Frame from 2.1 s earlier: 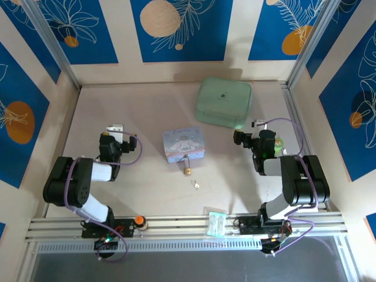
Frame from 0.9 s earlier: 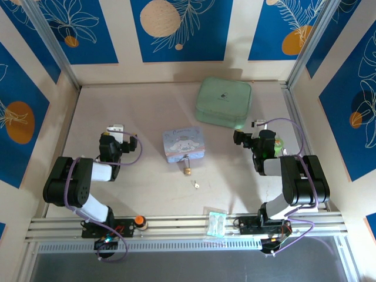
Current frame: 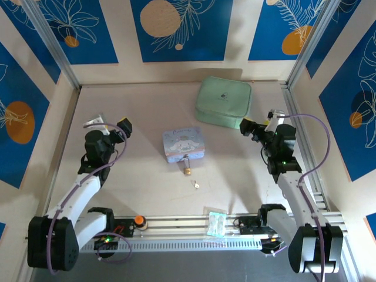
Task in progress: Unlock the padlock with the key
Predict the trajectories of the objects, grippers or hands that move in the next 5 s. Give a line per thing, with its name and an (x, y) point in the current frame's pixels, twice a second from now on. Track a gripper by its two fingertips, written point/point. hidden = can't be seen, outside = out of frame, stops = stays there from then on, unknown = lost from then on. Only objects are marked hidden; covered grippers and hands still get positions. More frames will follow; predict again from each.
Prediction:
robot's left gripper: (107, 126)/(125, 119) (142, 153)/(159, 147) (160, 165)/(177, 161) (161, 169)/(177, 161) (161, 170)/(177, 163) (166, 172)/(180, 165) (175, 179)/(183, 166) (185, 177)/(187, 160) (189, 172)/(188, 160) (186, 167)/(186, 162) (185, 166)/(185, 165)
robot's right gripper: (245, 119)/(264, 122) (212, 154)/(229, 154) (195, 180)/(205, 177) (196, 182)/(201, 181) (198, 184)/(201, 184) (198, 183)/(199, 183) (197, 176)/(197, 176) (189, 168)/(189, 168) stops

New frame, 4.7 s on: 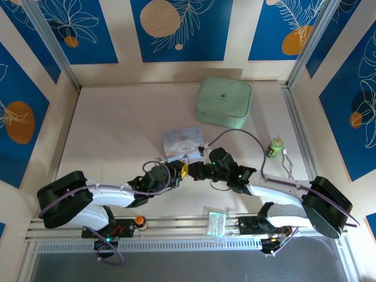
small metal key: hidden hidden (183, 145) (183, 141) (183, 140) (183, 143) (181, 145) (179, 146) (176, 144) (172, 141) (171, 142)
robot's left gripper: (185, 166)/(185, 163) (184, 165)/(184, 165) (180, 149)/(180, 149) (180, 139)/(180, 139) (180, 138)/(180, 138) (179, 139)/(181, 138) (175, 140)/(177, 140) (176, 142)/(176, 142) (174, 137)/(174, 137) (169, 135)/(169, 135) (168, 135)/(168, 135)
robot's right gripper: (188, 168)/(188, 168) (188, 167)/(188, 167) (187, 156)/(191, 157) (183, 150)/(184, 149) (182, 148)/(182, 148) (182, 148)/(182, 148) (180, 152)/(180, 152) (179, 154)/(179, 154) (179, 146)/(180, 146) (173, 146)/(173, 146) (174, 145)/(173, 146)

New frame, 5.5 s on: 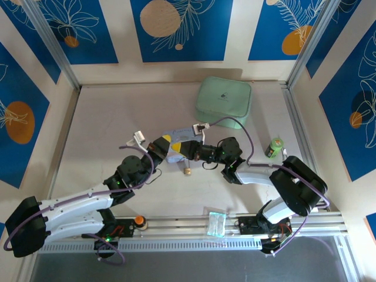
small metal key: (171, 143) (179, 146) (196, 155) (201, 162) (202, 164) (201, 165) (201, 166) (201, 168) (200, 167) (200, 168) (199, 170)
robot's left gripper: (168, 136)/(168, 136) (158, 141)/(169, 133) (165, 148)/(183, 148) (178, 163)/(191, 163) (181, 166)/(191, 165) (183, 166)/(190, 165) (186, 167)/(191, 166) (187, 168)/(190, 167) (188, 169)/(191, 168) (191, 168)/(192, 168) (193, 165)/(193, 164)
robot's right gripper: (173, 145)/(173, 145) (182, 147)/(182, 147) (200, 155)/(200, 155) (204, 162)/(204, 162) (205, 165)/(205, 165) (204, 166)/(204, 166) (204, 167)/(204, 167) (203, 168)/(203, 168) (203, 168)/(203, 168) (202, 170)/(202, 170) (201, 172)/(201, 172)

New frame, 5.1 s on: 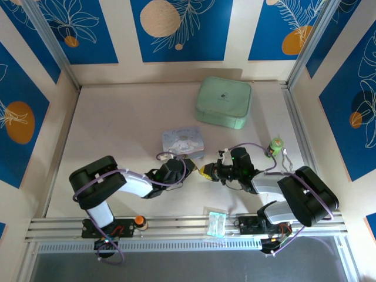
robot's right gripper: (201, 171)/(201, 171) (203, 171)/(203, 171) (203, 171)/(203, 171) (202, 170)/(202, 170) (200, 169)/(200, 169) (198, 166)/(198, 167) (198, 166)/(198, 166) (197, 165)/(197, 166) (197, 163)/(200, 168) (200, 165)/(212, 166) (197, 175)/(203, 170)

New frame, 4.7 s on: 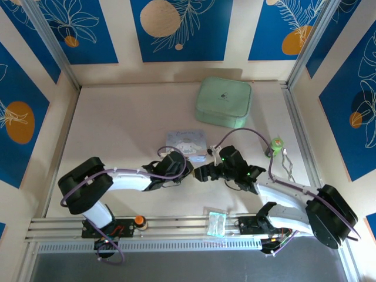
small metal key: (193, 173) (193, 175) (193, 174) (193, 173) (193, 173) (193, 173) (189, 177) (183, 180) (179, 183) hidden hidden
brass padlock: (190, 168) (190, 169) (190, 169) (190, 168) (190, 168) (190, 169) (186, 172) (182, 174) hidden hidden hidden
light blue cartoon tin box: (186, 146) (186, 147) (186, 146) (186, 146) (186, 146) (186, 146) (184, 148) (181, 149) stops
robot's left gripper: (190, 168)/(191, 167) (189, 168)/(190, 168) (189, 168)/(190, 168) (189, 167)/(190, 166) (190, 166)/(191, 165) (190, 167)/(191, 166) (187, 170)/(188, 169) (181, 173)/(182, 172) (176, 172)/(178, 171) (174, 172)/(178, 171) (172, 172)/(176, 172)
robot's right gripper: (197, 170)/(211, 164) (196, 179)/(201, 174) (192, 178)/(196, 174) (192, 174)/(194, 173) (194, 174)/(197, 172) (195, 173)/(199, 171) (197, 170)/(205, 167) (196, 152)/(209, 150) (193, 153)/(206, 152) stops

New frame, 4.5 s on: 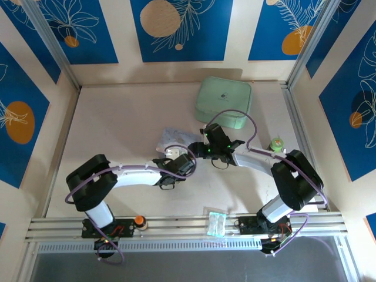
robot's left gripper: (174, 172)/(178, 172) (172, 172)/(176, 172) (171, 172)/(175, 173) (172, 173)/(177, 174) (174, 175)/(180, 176) (172, 175)/(175, 176) (171, 175)/(176, 177) (170, 174)/(173, 176) (172, 175)/(175, 177) (172, 175)/(175, 177) (173, 168)/(186, 177)

